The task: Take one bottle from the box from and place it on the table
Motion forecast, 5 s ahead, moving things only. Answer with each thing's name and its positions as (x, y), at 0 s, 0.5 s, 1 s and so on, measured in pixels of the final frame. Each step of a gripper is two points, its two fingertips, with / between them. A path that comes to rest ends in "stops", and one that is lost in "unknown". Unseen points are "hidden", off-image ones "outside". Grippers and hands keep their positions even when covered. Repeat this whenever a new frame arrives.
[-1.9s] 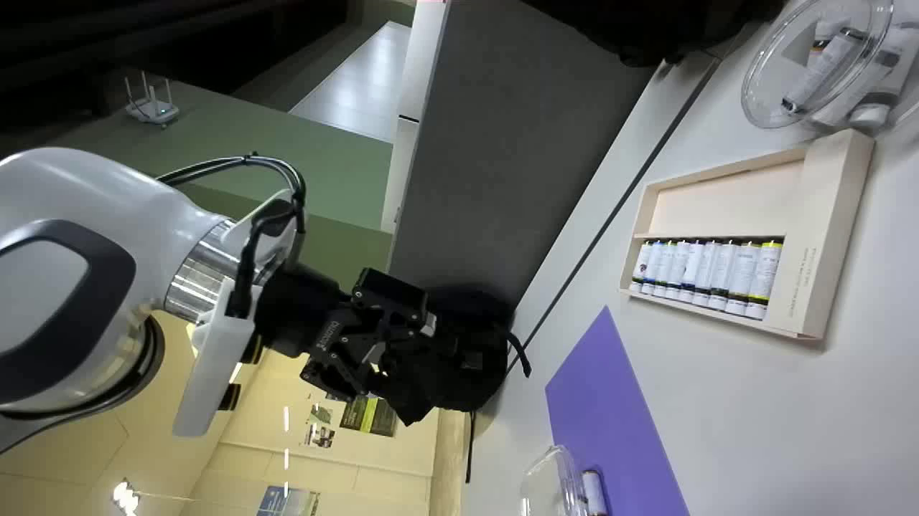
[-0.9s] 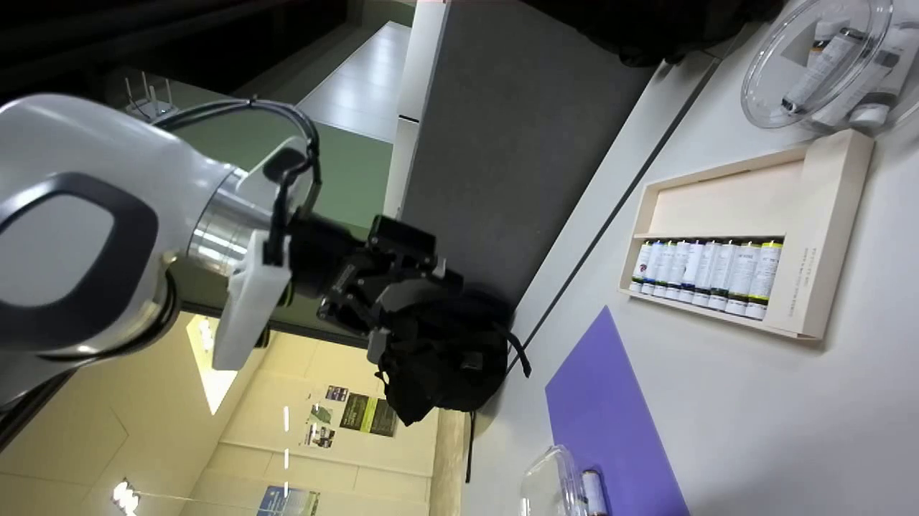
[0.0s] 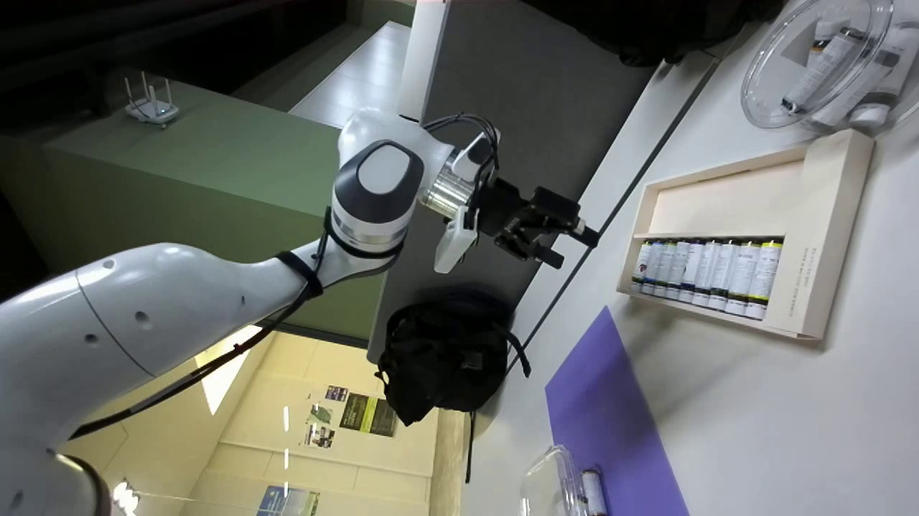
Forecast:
gripper: (597, 242)/(563, 263) (589, 251)/(557, 272) (619, 282)/(583, 282) (637, 267)/(600, 257) (644, 277)/(610, 266) (660, 274)/(626, 265) (666, 273)/(633, 265) (661, 272)/(636, 266) (669, 269)/(641, 265) (670, 268)/(645, 266) (670, 267)/(653, 267)

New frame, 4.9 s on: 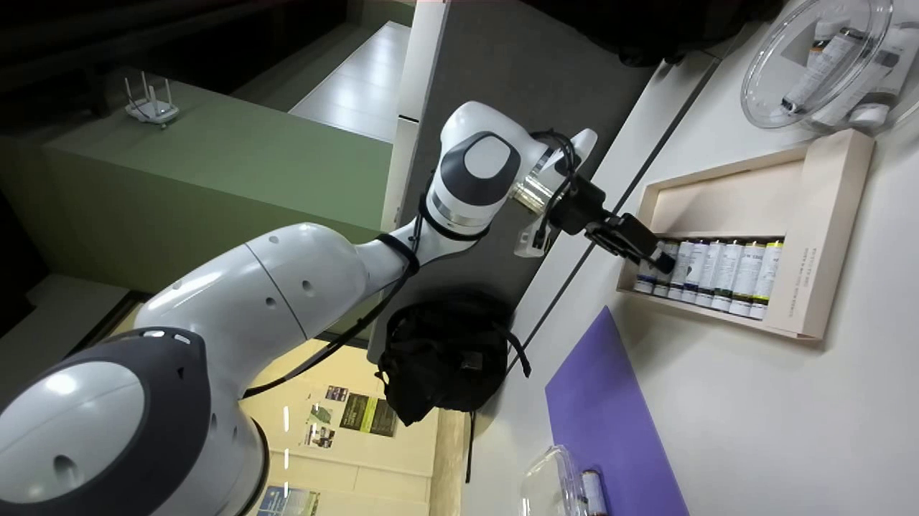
white paint tube with blue band: (649, 265) (649, 264) (649, 264) (649, 264) (649, 264) (623, 261) (598, 258) (589, 279) (592, 316) (595, 352) (599, 356)
gripper: (672, 267)/(655, 267) (669, 266)/(652, 266) (656, 247)/(639, 248) (650, 242)/(632, 244) (660, 252)/(642, 254) (660, 257)/(651, 257) (618, 244)/(608, 248) (580, 275)/(570, 283) (588, 328)/(579, 337) (598, 340)/(589, 348) (604, 346)/(594, 355)

